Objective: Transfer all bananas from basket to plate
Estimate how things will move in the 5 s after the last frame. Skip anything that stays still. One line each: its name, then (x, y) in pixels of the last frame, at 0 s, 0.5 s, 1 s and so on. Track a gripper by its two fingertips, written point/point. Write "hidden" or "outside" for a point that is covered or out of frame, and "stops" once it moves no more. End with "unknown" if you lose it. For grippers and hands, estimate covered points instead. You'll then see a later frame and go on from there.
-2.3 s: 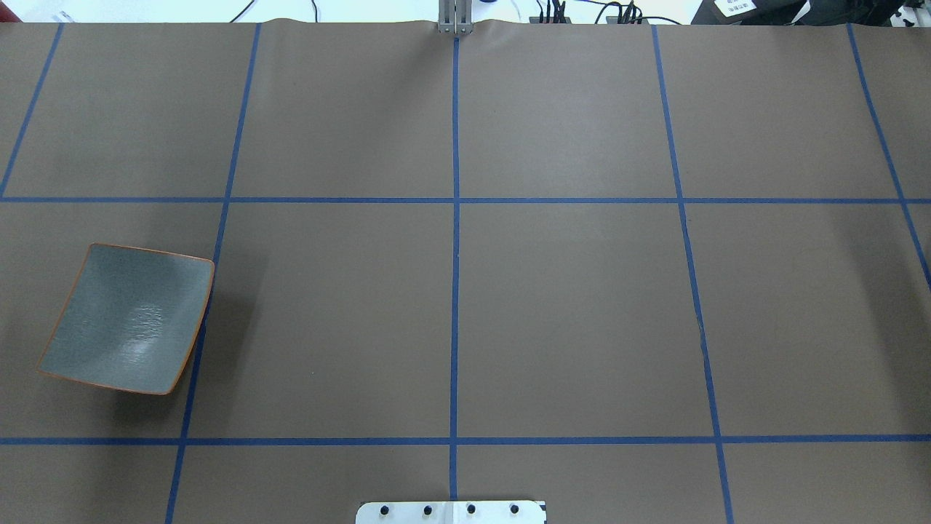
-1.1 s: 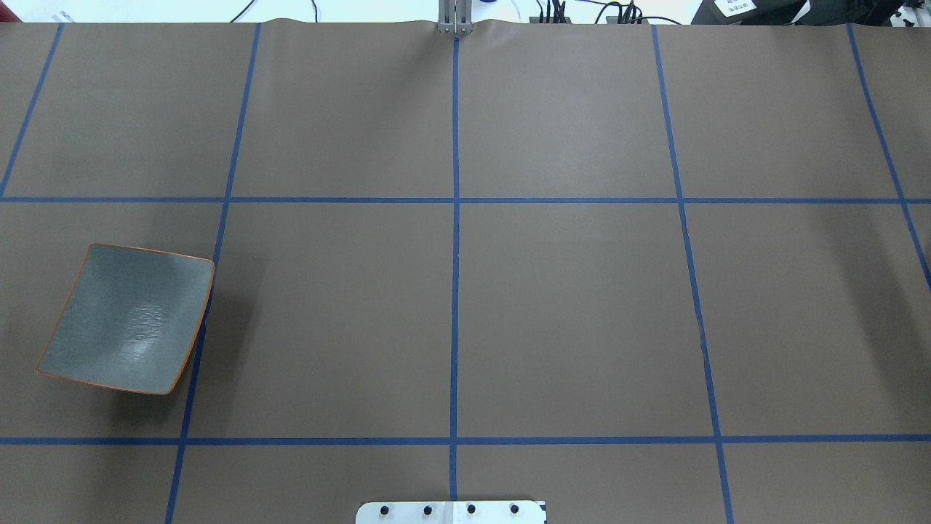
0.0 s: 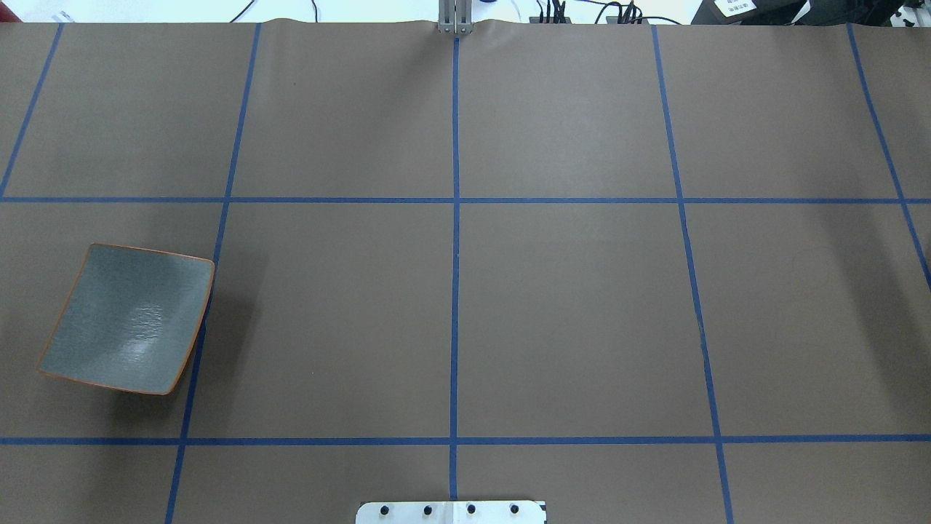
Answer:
yellow banana: hidden hidden hidden hidden (877, 125) (774, 137) (667, 153) (585, 178) (534, 205) (518, 165) (505, 137)
robot's left gripper: outside outside outside outside outside (20, 132)/(59, 111) (143, 134)/(186, 109) (248, 146)/(293, 112) (315, 169)/(363, 137) (334, 187)/(380, 144) (351, 174)/(389, 119)
robot's right gripper: outside outside outside outside (914, 71)/outside (776, 93)/(799, 110) (668, 117)/(693, 137) (583, 141)/(605, 164) (538, 176)/(560, 200) (521, 140)/(541, 165) (517, 98)/(534, 125)

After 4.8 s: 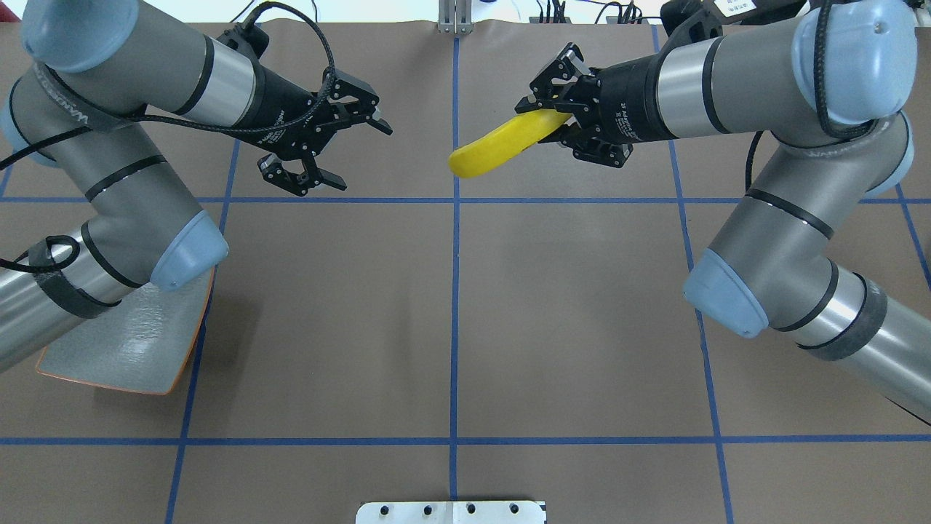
yellow banana: (508, 141) (500, 130) (498, 124) (498, 122) (500, 123) (497, 135) (496, 140) (499, 141) (503, 143) (501, 144) (495, 144)
robot's left gripper: (345, 181)/(387, 131) (366, 159)/(396, 98) (400, 168)/(423, 104) (431, 177)/(449, 111) (452, 177)/(465, 109) (453, 176)/(465, 109) (458, 188)/(470, 123) (465, 196)/(477, 132) (471, 185)/(478, 149) (471, 183)/(477, 152) (466, 185)/(471, 155)
robot's right gripper: (520, 108)/(538, 135) (512, 95)/(528, 121) (508, 97)/(524, 121) (506, 95)/(523, 118) (506, 95)/(524, 116) (496, 113)/(517, 129) (493, 115)/(514, 129) (497, 117)/(518, 131) (501, 118)/(521, 132) (495, 110)/(528, 133) (494, 105)/(537, 136)

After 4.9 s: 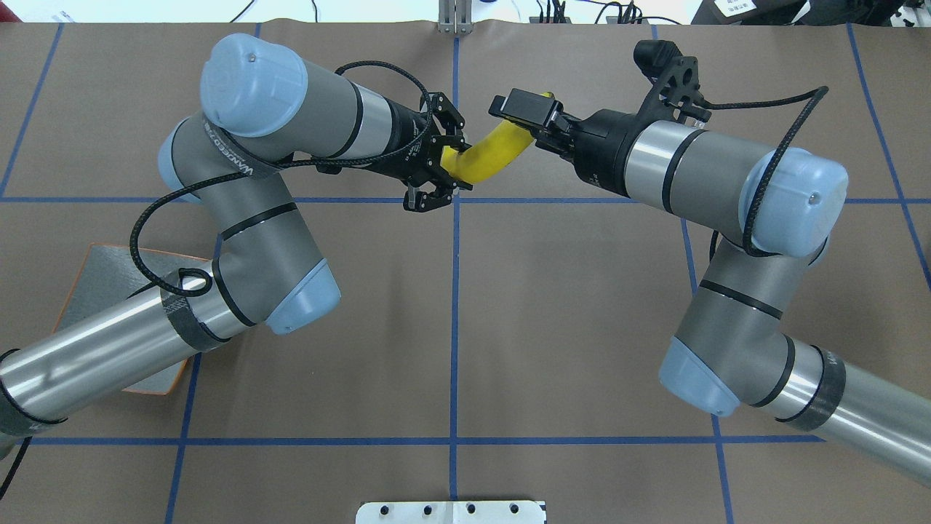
yellow banana: (499, 146) (466, 130) (413, 136) (313, 191) (214, 245) (150, 283) (121, 299) (121, 308) (121, 317) stops
robot's left gripper: (467, 185)/(473, 154) (445, 171)/(449, 142) (392, 166)/(400, 138) (308, 188)/(326, 169) (203, 226)/(225, 224) (144, 251)/(166, 256) (118, 265)/(140, 273) (110, 275)/(141, 286) (99, 275)/(146, 292) (98, 271)/(142, 285) (95, 266)/(140, 279)
robot's right gripper: (494, 105)/(537, 136) (527, 100)/(568, 131) (662, 63)/(700, 91) (737, 63)/(778, 82) (790, 77)/(841, 82) (826, 110)/(880, 107) (832, 120)/(885, 118) (831, 121)/(885, 118) (833, 123)/(886, 121) (875, 139)/(930, 133) outside

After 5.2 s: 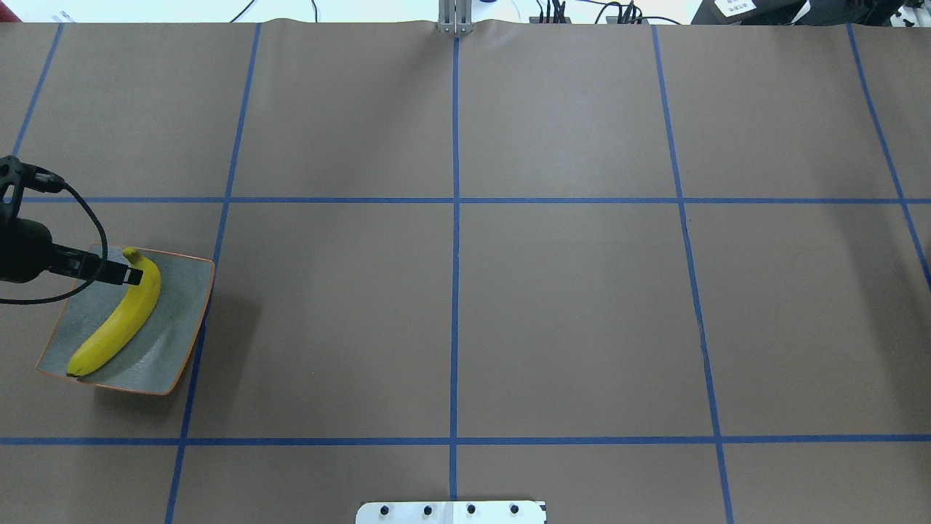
robot's left gripper: (95, 265)/(140, 278) (104, 260)/(148, 272) (107, 258)/(151, 270) (110, 257)/(154, 269) (112, 256)/(156, 268) (116, 254)/(159, 266) (120, 251)/(163, 263) (124, 248)/(167, 260) (124, 248)/(167, 260) (129, 246)/(173, 257) (138, 243)/(181, 252)

